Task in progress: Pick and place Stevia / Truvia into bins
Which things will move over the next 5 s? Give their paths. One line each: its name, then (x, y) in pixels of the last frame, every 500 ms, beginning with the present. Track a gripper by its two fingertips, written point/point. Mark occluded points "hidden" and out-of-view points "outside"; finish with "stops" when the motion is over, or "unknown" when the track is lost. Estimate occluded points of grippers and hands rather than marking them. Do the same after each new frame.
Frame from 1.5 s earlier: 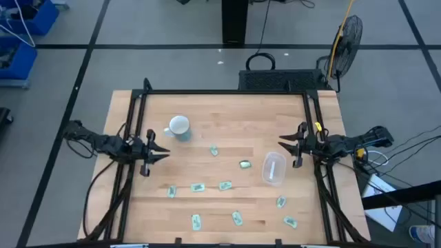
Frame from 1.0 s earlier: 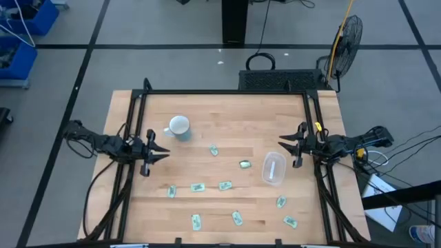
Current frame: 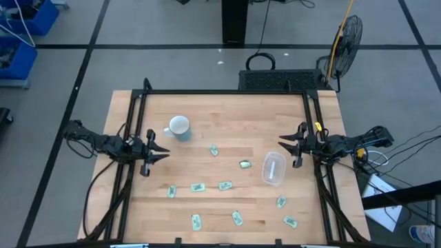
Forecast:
robot's left gripper: (170, 152)/(170, 156) (170, 152)/(170, 156) (169, 141)/(169, 145) (169, 140)/(169, 144) (167, 135)/(168, 139) (169, 136)/(169, 140) (178, 171)/(177, 175) (170, 181)/(170, 184) (171, 185)/(170, 188) (173, 189)/(172, 192) (176, 190)/(176, 191)

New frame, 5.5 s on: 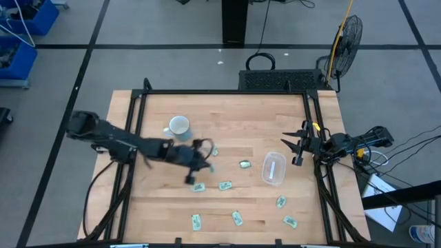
green sweetener packet: (211, 167) (244, 162) (270, 159) (270, 163) (270, 163) (270, 163) hidden hidden hidden hidden (270, 163)
robot's left gripper: (212, 166)/(212, 166) (258, 156)/(258, 156) (270, 155)/(269, 157) (271, 148)/(270, 152) (236, 117)/(236, 121) (190, 103)/(191, 107) (189, 107)/(189, 110) stops
robot's right gripper: (281, 139)/(283, 134) (281, 139)/(282, 134) (280, 140)/(282, 135) (278, 143)/(278, 138) (271, 142)/(272, 137) (245, 156)/(246, 151) (244, 167)/(245, 160) (245, 169)/(246, 160) (245, 166)/(246, 162) (244, 155)/(244, 154) (278, 164)/(278, 163)

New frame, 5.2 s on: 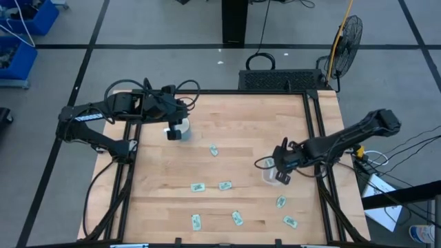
robot's left gripper: (189, 110)/(189, 113) (189, 110)/(189, 113) (188, 113)/(188, 116) (190, 140)/(190, 143) (205, 151)/(205, 154) (217, 149)/(214, 156) (217, 147)/(214, 155) (213, 145)/(211, 153) (214, 151)/(213, 152) (220, 156)/(220, 157) (247, 157)/(247, 158)
robot's right gripper: (280, 166)/(280, 165) (278, 165)/(279, 162) (263, 158)/(265, 152) (238, 150)/(239, 145) (236, 145)/(237, 140) (236, 145)/(237, 140) (236, 145)/(237, 140) (236, 145)/(237, 139) (236, 145)/(237, 139) (240, 138)/(241, 133) (264, 138)/(266, 133)

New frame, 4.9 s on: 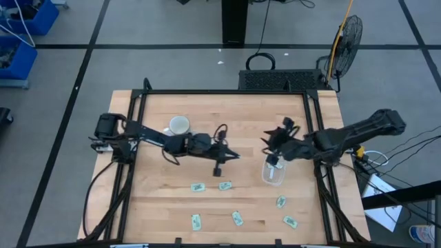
robot's left gripper: (239, 156)/(239, 158) (269, 163)/(269, 164) (271, 167)/(270, 168) (269, 166)/(267, 173) (238, 143)/(236, 148) (194, 130)/(192, 135) (193, 141)/(192, 145) stops
robot's right gripper: (261, 137)/(264, 132) (271, 130)/(275, 125) (271, 129)/(274, 125) (270, 129)/(274, 125) (255, 143)/(257, 137) (233, 170)/(233, 161) (223, 189)/(221, 180) (222, 188)/(222, 180) (225, 189)/(224, 184) (224, 186)/(224, 186) (253, 163)/(253, 163)

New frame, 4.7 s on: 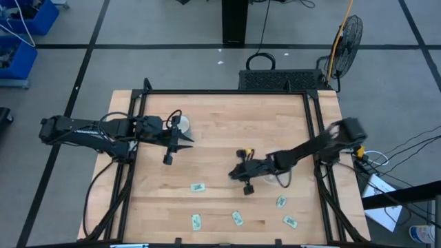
green sweetener packet: (234, 178) hidden hidden hidden hidden (270, 179) stops
green sweetener packet: (198, 187) (198, 187) (198, 187) (198, 187) (198, 187) (198, 187) (198, 187) (200, 187) (202, 187) (203, 187) (207, 183)
robot's left gripper: (194, 141)/(193, 146) (194, 141)/(193, 146) (194, 141)/(193, 146) (193, 141)/(193, 146) (186, 167)/(185, 171) (188, 179)/(187, 184) (193, 182)/(190, 191) (194, 183)/(193, 190) (196, 184)/(194, 191) (195, 187)/(195, 189) (202, 183)/(202, 183)
robot's right gripper: (229, 175)/(229, 175) (263, 171)/(263, 171) (268, 173)/(268, 171) (265, 176)/(265, 171) (256, 167)/(256, 162) (250, 161)/(251, 156) (246, 153)/(247, 148) (246, 149)/(246, 144) stops

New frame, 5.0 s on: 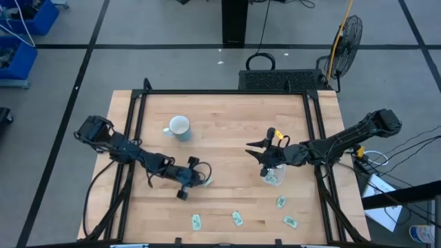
green sweetener packet: (207, 183) (243, 170) (269, 174) (270, 169) stops
robot's left gripper: (202, 183)/(202, 183) (238, 172)/(238, 172) (266, 174)/(266, 174) (268, 163)/(268, 166) (266, 161)/(265, 166) (252, 155)/(251, 160) (227, 146)/(226, 152) (207, 149)/(207, 155) (215, 155)/(216, 161) stops
robot's right gripper: (246, 149)/(246, 144) (247, 138)/(249, 133) (272, 120)/(276, 117) (278, 122)/(282, 118) (281, 121)/(285, 118) (269, 132)/(273, 127) (265, 157)/(267, 151) (281, 207)/(277, 196) (287, 214)/(282, 205) (287, 204)/(282, 196) (284, 205)/(279, 197)

